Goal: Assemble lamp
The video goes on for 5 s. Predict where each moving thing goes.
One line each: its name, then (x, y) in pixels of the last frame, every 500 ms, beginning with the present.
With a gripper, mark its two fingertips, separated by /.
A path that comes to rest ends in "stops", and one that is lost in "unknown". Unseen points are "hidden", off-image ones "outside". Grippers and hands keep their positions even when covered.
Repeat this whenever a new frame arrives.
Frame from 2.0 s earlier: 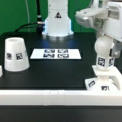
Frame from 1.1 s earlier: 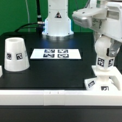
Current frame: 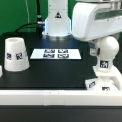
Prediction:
gripper: (96, 55)/(108, 50) (97, 54)/(114, 50) (94, 52)/(116, 52) (93, 51)/(116, 53) (94, 51)/(116, 54) (100, 49)/(116, 55) (105, 49)/(114, 56) (103, 49)/(117, 56) (98, 50)/outside (95, 52)/outside (94, 54)/(121, 50)

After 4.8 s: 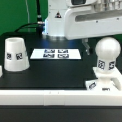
gripper: (93, 53)/(121, 51) (97, 54)/(121, 49) (99, 56)/(116, 49) (105, 57)/(109, 49) (111, 58)/(103, 50) (112, 59)/(98, 51) (110, 59)/(98, 52) (105, 59)/(101, 51) (99, 58)/(107, 51) (98, 57)/(112, 52) (95, 56)/(116, 53)

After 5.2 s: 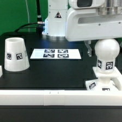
white lamp bulb: (107, 55) (107, 55) (105, 55) (104, 54) (103, 54) stops
white lamp base: (103, 83) (103, 83) (101, 82) (100, 81) stops
gripper: (95, 55)/(117, 54) (96, 54)/(119, 55) (96, 52)/(117, 56) (98, 51)/(118, 56) (100, 46)/outside (98, 43)/outside (94, 44)/(121, 45) (51, 46)/(74, 45) (50, 47)/(73, 45) (31, 38)/(52, 36) (23, 36)/(45, 34)

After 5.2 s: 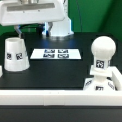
white conical lampshade: (16, 55) (16, 55) (17, 55) (17, 55) (18, 54) (21, 54) (36, 49) (50, 42) (59, 35) (74, 24) (95, 14)
gripper: (24, 38)/(45, 37) (17, 37)/(38, 36) (15, 40)/(35, 39) (16, 44)/(36, 42) (25, 44)/(28, 44) (28, 44)/(30, 44) (46, 40)/(48, 40) (68, 21)/(70, 21) (71, 23)/(73, 23) (86, 4)/(88, 3) outside

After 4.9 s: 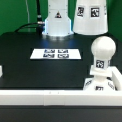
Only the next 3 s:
white lamp bulb: (103, 54) (103, 53) hidden hidden hidden (90, 53) (90, 53)
white lamp base: (100, 82) (100, 82) (101, 81) (95, 81) (90, 80) (88, 80) (88, 80)
white conical lampshade: (91, 12) (101, 28) (104, 47) (98, 49) (92, 51) (90, 55) (90, 55)
gripper: outside (121, 13)/outside (116, 35)/(118, 34) (116, 37)/(118, 37) (106, 36)/outside (103, 24)/outside (104, 24)/outside

